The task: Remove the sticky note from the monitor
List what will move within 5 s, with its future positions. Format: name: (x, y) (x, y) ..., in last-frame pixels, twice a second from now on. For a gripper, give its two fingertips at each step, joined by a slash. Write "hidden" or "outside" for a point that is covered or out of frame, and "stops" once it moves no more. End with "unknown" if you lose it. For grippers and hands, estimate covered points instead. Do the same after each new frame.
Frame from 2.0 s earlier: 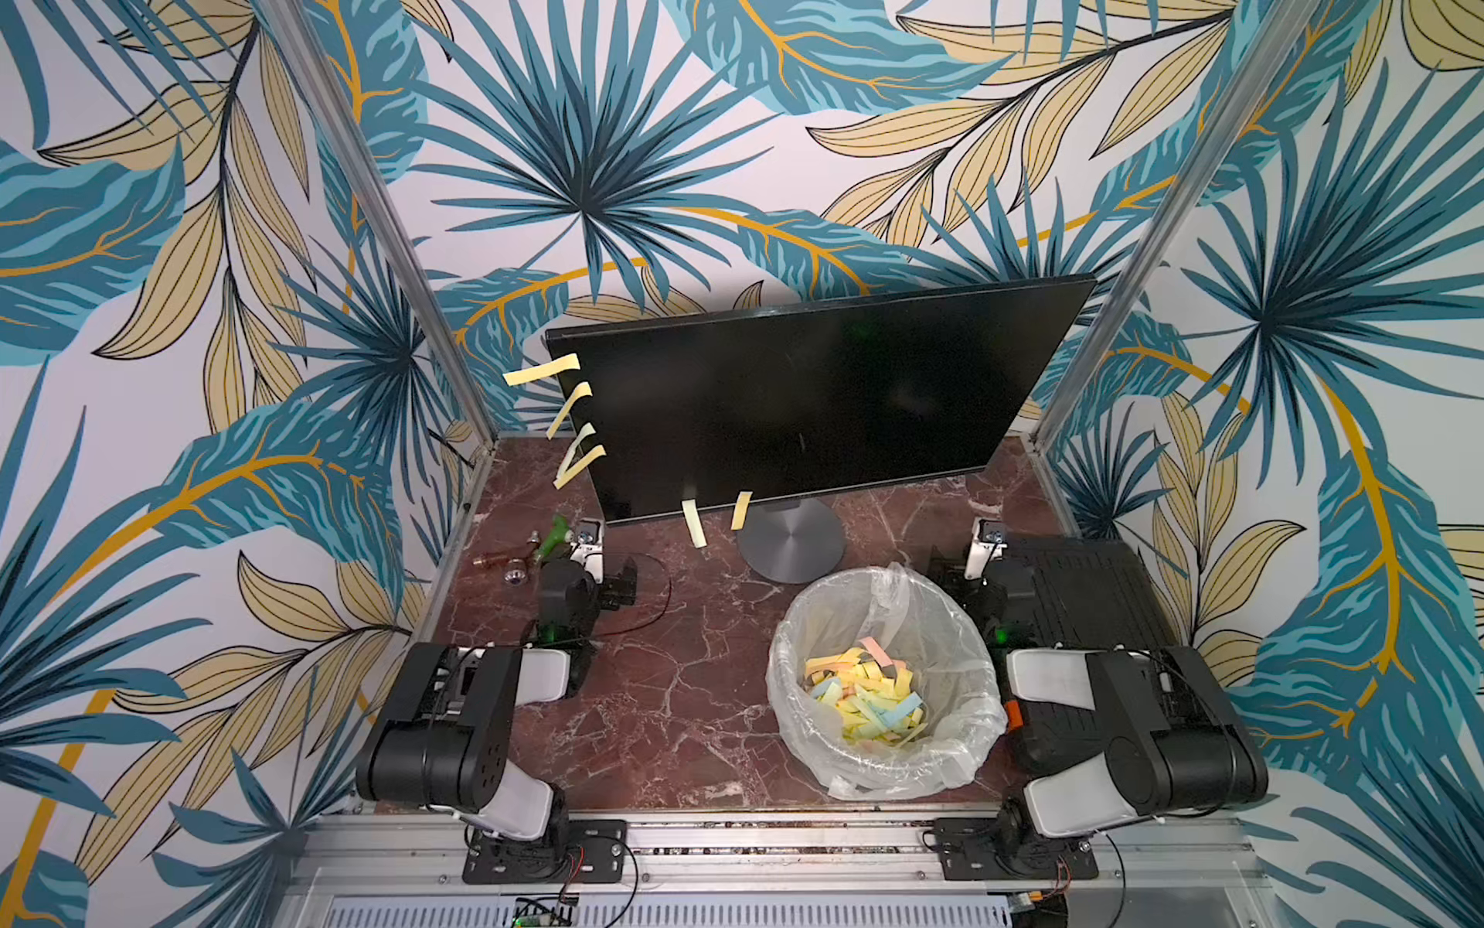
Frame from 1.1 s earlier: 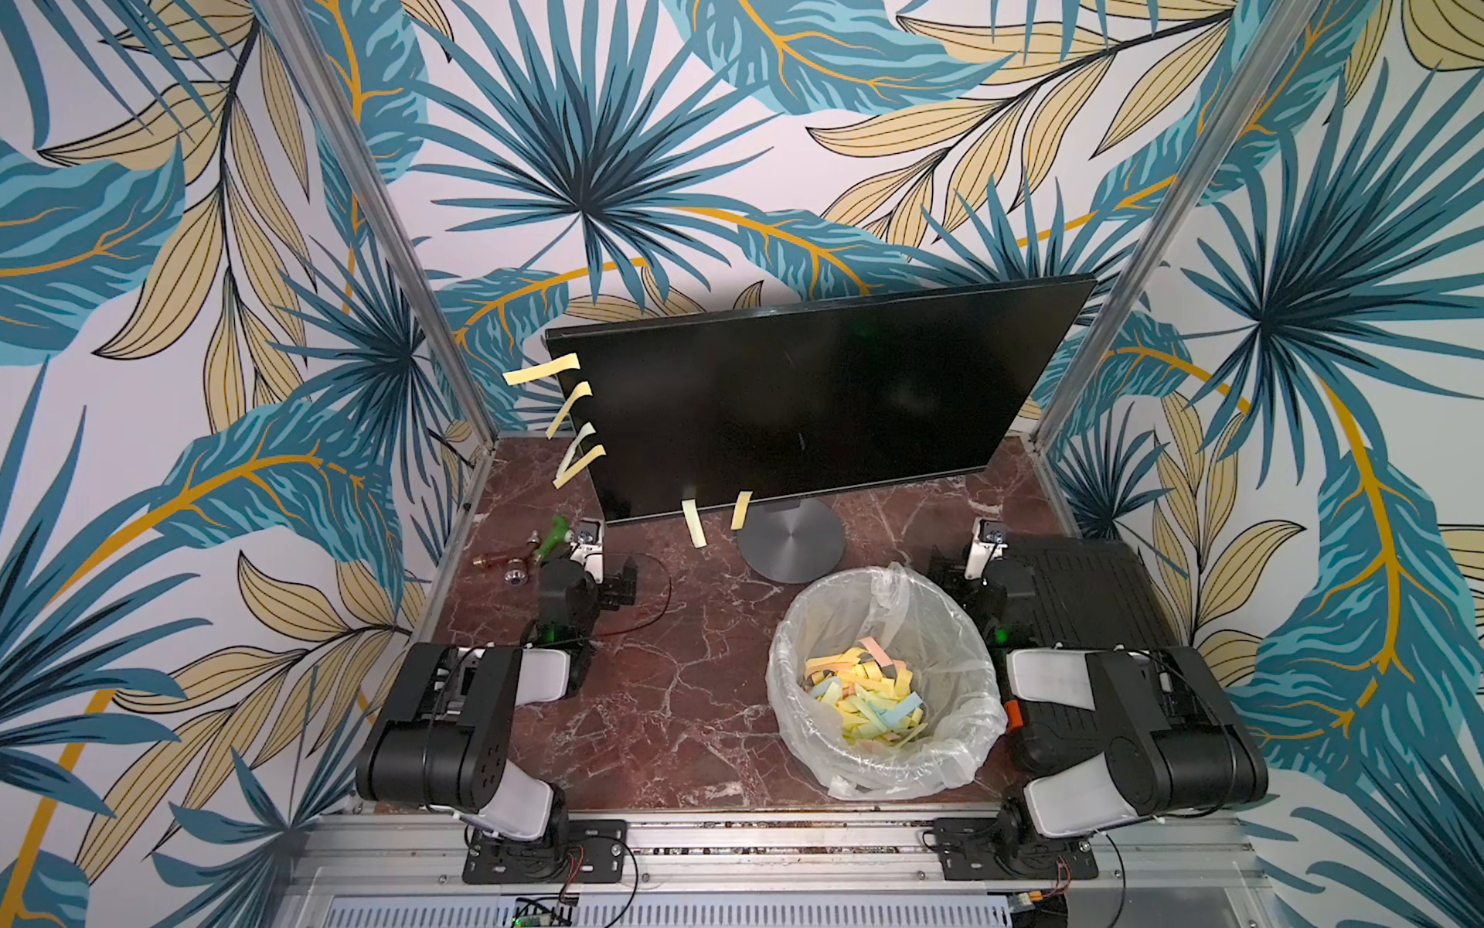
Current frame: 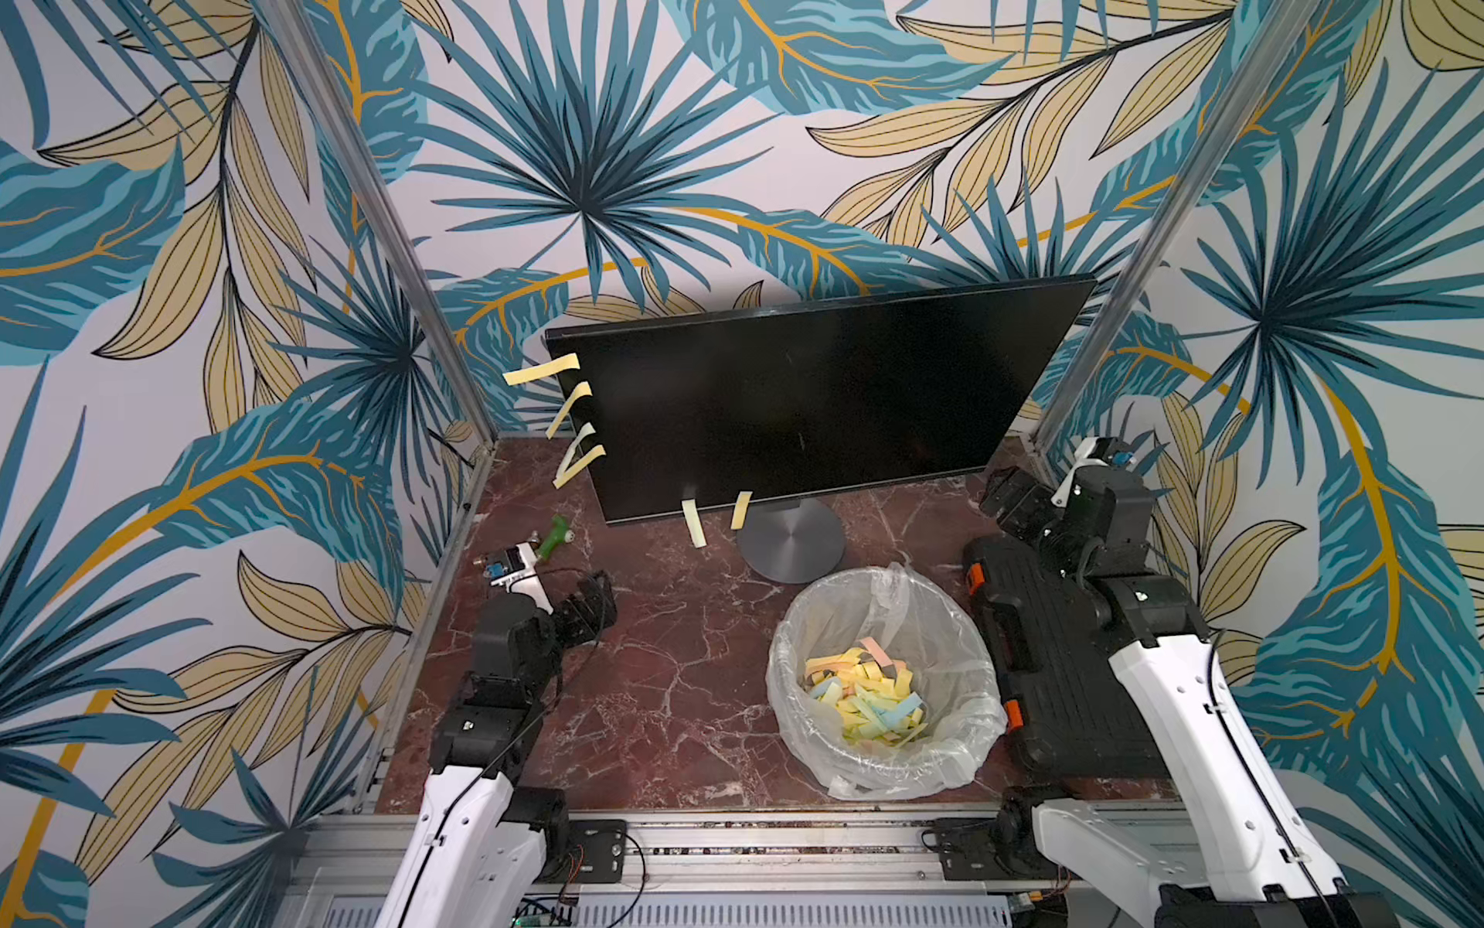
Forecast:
robot's left gripper: (550, 595)/(605, 573) (543, 535)/(606, 528) (518, 490)/(588, 491) (539, 484)/(596, 491) (545, 473)/(594, 481) (556, 466)/(588, 472) (556, 465)/(588, 472) (562, 469)/(584, 473) (566, 477)/(584, 480) (572, 478)/(574, 478) (573, 501)/(576, 502)
robot's right gripper: (993, 475)/(1047, 508) (836, 488)/(879, 493) (735, 560)/(781, 548) stops

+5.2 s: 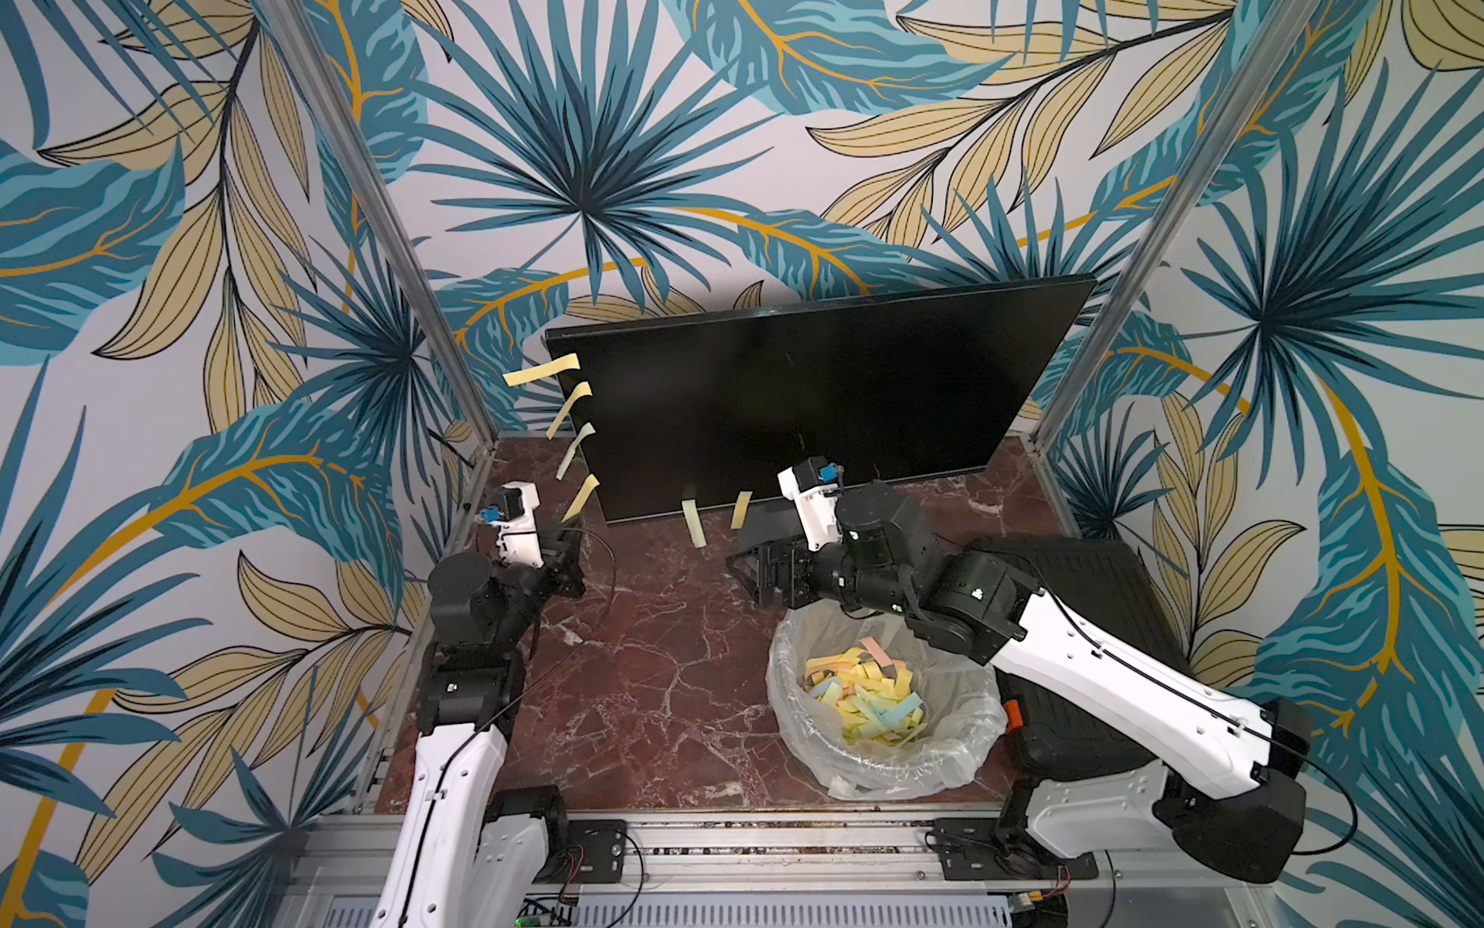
yellow sticky note: (580, 499) (627, 547) (731, 561) (804, 600) (859, 655) (832, 673) stops
robot's left gripper: (579, 516)/(581, 516) (631, 567)/(633, 567) (705, 586)/(707, 587) (844, 598)/(847, 600) (849, 614)/(866, 632) (800, 580)/(850, 627) (627, 541)/(703, 563) (533, 519)/(608, 511) (537, 490)/(603, 485) (543, 457)/(593, 457) (557, 452)/(583, 452)
robot's right gripper: (726, 562)/(774, 549) (738, 561)/(787, 547) (812, 558)/(867, 547) (908, 574)/(966, 572) (919, 576)/(979, 575) (901, 576)/(963, 573) (828, 557)/(885, 547) (746, 543)/(796, 530) (702, 544)/(750, 529) (690, 550)/(737, 535) (690, 550)/(738, 535)

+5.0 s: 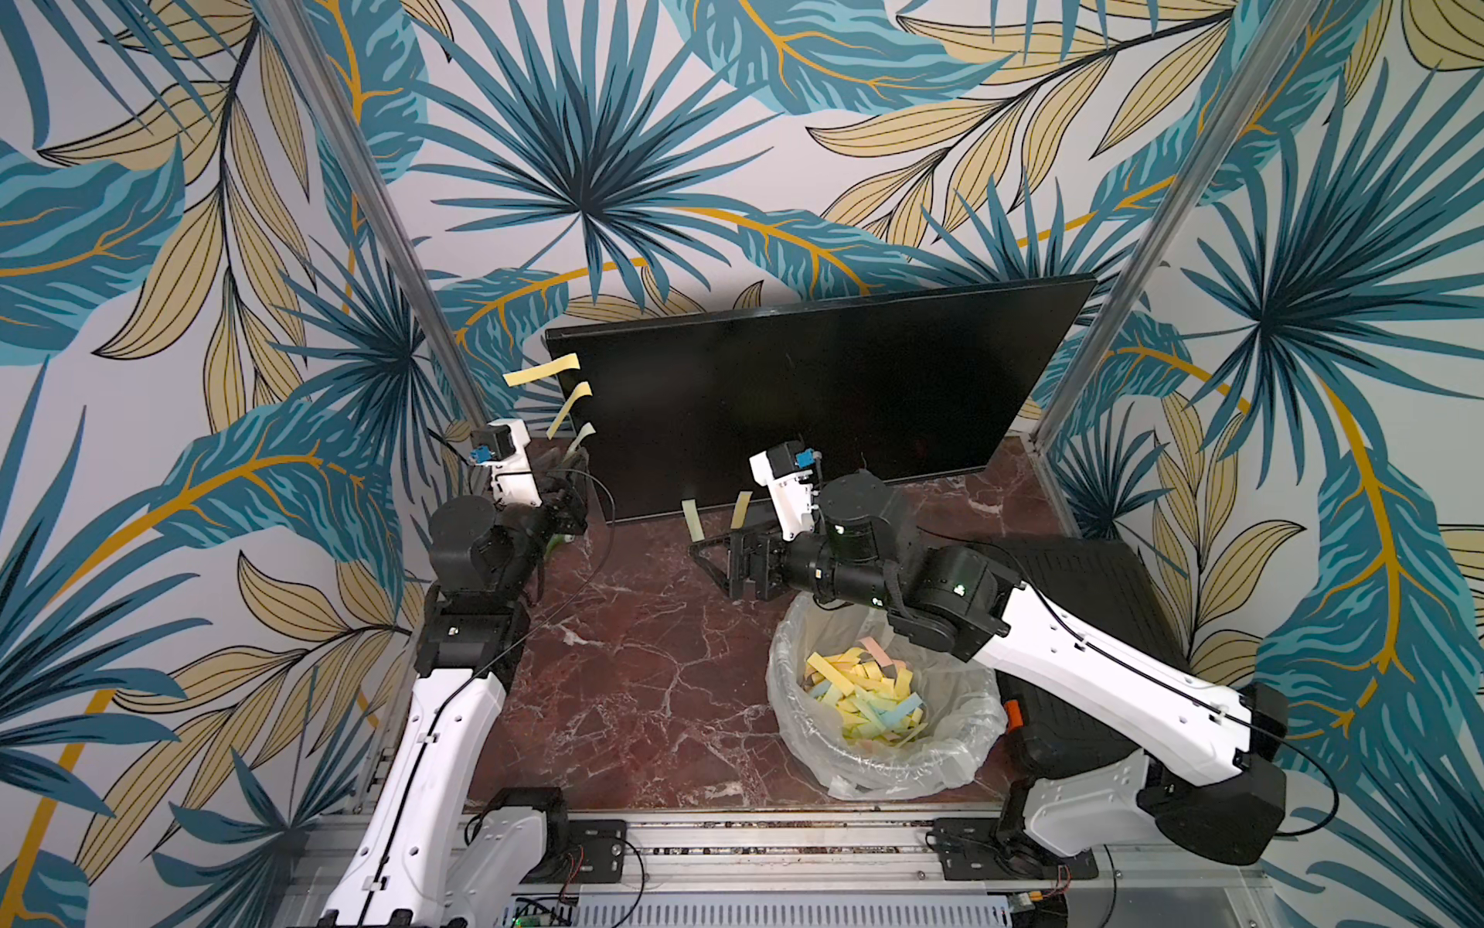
pale green sticky note: (573, 448) (573, 444) (576, 476) (600, 533) (643, 562) (729, 566) (850, 602) (865, 663) (860, 682) stops
robot's left gripper: (557, 452)/(583, 452) (571, 452)/(573, 452) (569, 483)/(572, 483) (596, 540)/(598, 540) (634, 575)/(636, 575) (727, 577)/(730, 578) (856, 589)/(859, 591) (859, 603)/(880, 624) (803, 555)/(867, 608) (652, 536)/(727, 561) (542, 512)/(621, 510)
robot's right gripper: (690, 550)/(738, 535) (692, 550)/(740, 535) (697, 552)/(745, 537) (712, 542)/(762, 527) (749, 547)/(802, 532) (812, 559)/(866, 546) (871, 584)/(924, 575) (896, 583)/(950, 577) (891, 578)/(948, 572) (820, 561)/(877, 548) (732, 547)/(784, 529)

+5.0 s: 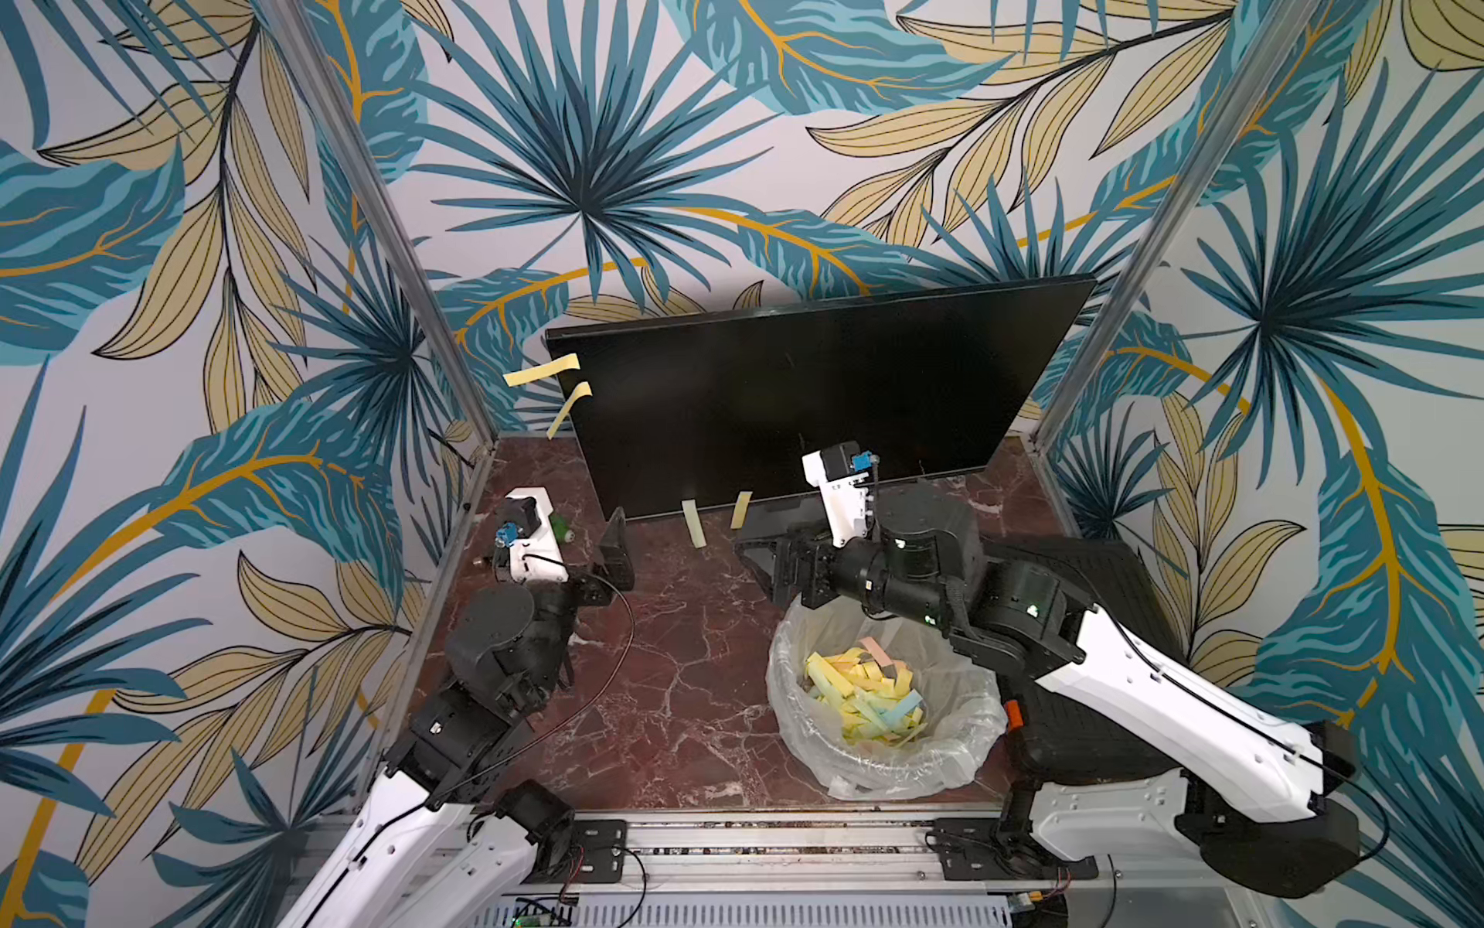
curled yellow sticky note: (568, 408) (568, 408) (568, 408) (568, 408) (569, 407) (570, 417) (577, 461) (594, 527) (678, 551) (774, 571) (846, 619)
robot's left gripper: (545, 514)/(624, 513) (521, 482)/(595, 477) (531, 422)/(587, 422) (545, 411)/(582, 412) (554, 411)/(576, 412) (564, 422)/(567, 422) (563, 467)/(566, 467) (591, 536)/(593, 536) (653, 556)/(655, 557) (767, 574)/(770, 576) (860, 616)/(865, 621)
robot's right gripper: (736, 548)/(788, 530) (685, 542)/(735, 521) (668, 554)/(718, 531) (667, 554)/(717, 531) (667, 554)/(718, 531) (667, 553)/(718, 530) (672, 549)/(722, 526) (702, 545)/(754, 520) (751, 551)/(805, 529) (806, 570)/(862, 552) (880, 588)/(937, 579)

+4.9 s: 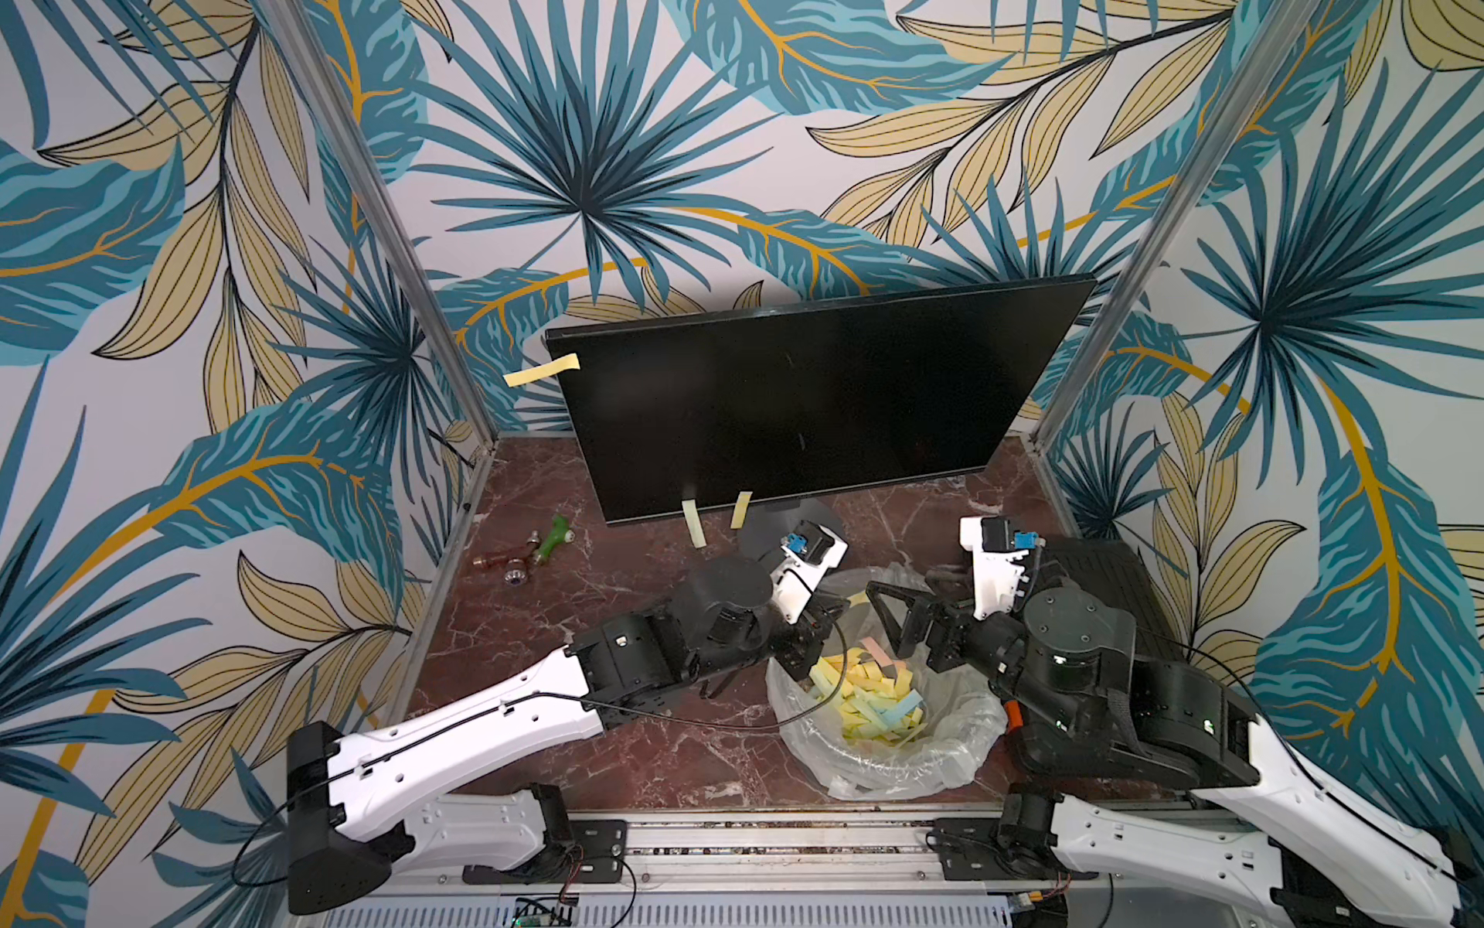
curled yellow sticky note: (844, 606) (851, 655) (850, 668) stops
robot's left gripper: (845, 604)/(847, 606) (855, 610)/(875, 631) (795, 554)/(854, 607) (670, 523)/(745, 560) (550, 494)/(631, 502) (510, 460)/(584, 458) (506, 399)/(577, 408) (499, 372)/(562, 380) (509, 360)/(556, 368) (519, 361)/(552, 367) (532, 380)/(557, 384)
robot's right gripper: (868, 587)/(925, 576) (890, 590)/(948, 583) (882, 589)/(942, 580) (823, 573)/(883, 556) (734, 558)/(791, 535) (688, 565)/(742, 540) (678, 557)/(729, 531) (678, 551)/(730, 526) (673, 550)/(725, 525) (669, 532)/(721, 506) (668, 533)/(720, 506)

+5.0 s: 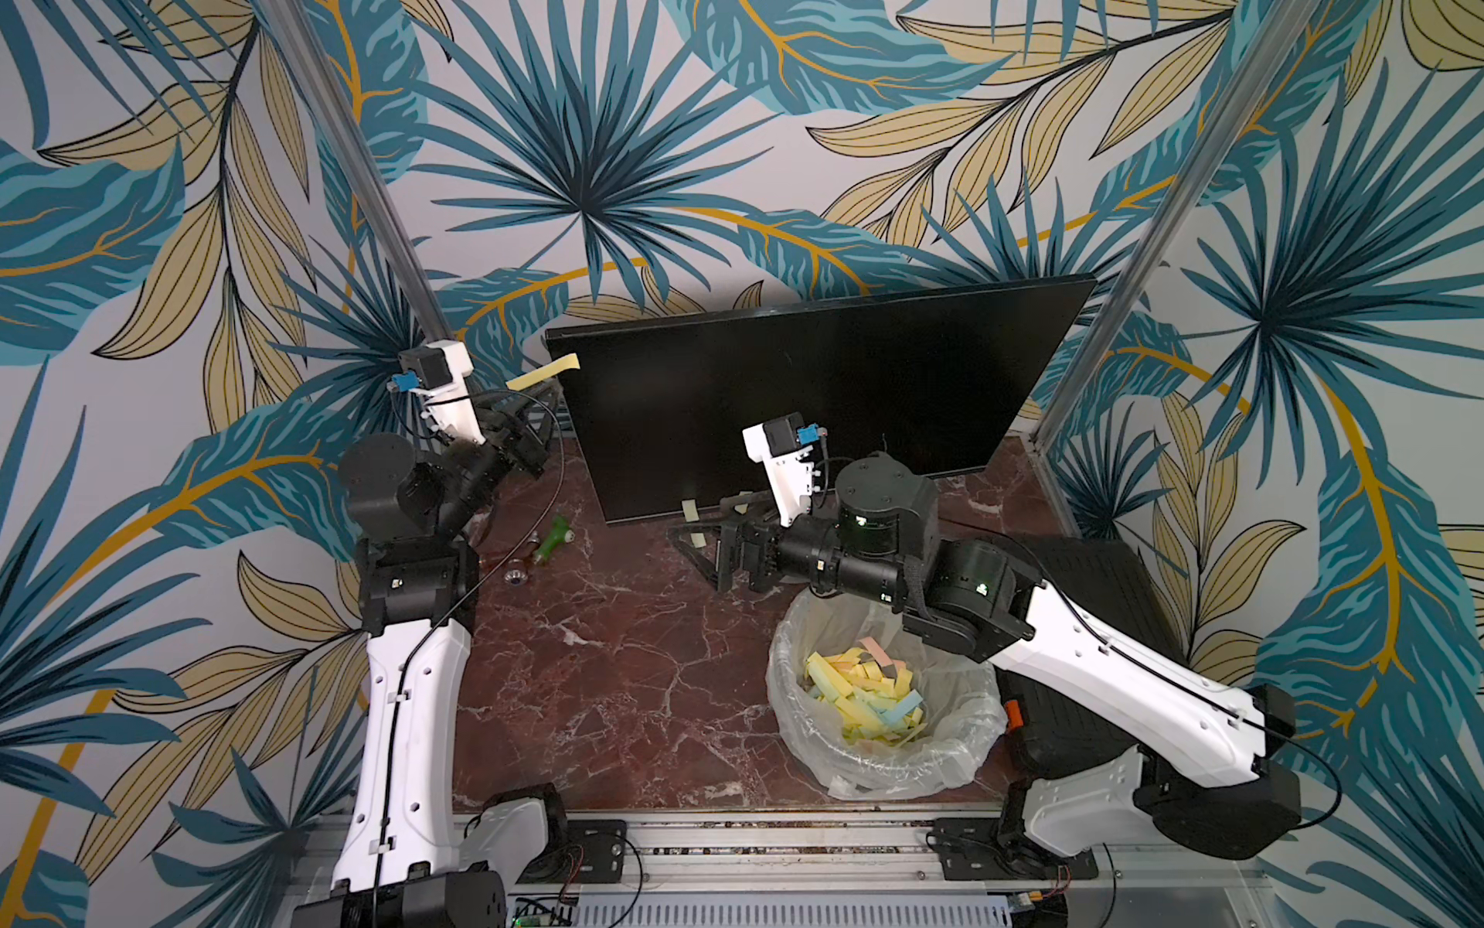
long yellow sticky note: (543, 371) (545, 371) (545, 399) (645, 473) (819, 578) (866, 646) (872, 674) stops
robot's left gripper: (534, 381)/(556, 384) (544, 381)/(546, 382) (549, 414)/(552, 415) (646, 486)/(648, 488) (816, 588)/(817, 590) (883, 639)/(901, 661) (830, 568)/(892, 630) (676, 587)/(736, 601) (637, 598)/(680, 587) (674, 554)/(708, 546) (689, 541)/(711, 537)
robot's right gripper: (668, 533)/(720, 506) (670, 534)/(722, 508) (674, 544)/(727, 520) (737, 543)/(791, 521) (865, 570)/(922, 557) (898, 580)/(959, 573) (890, 576)/(954, 567) (807, 565)/(871, 542) (724, 569)/(786, 541) (705, 579)/(764, 549) (705, 580)/(765, 550)

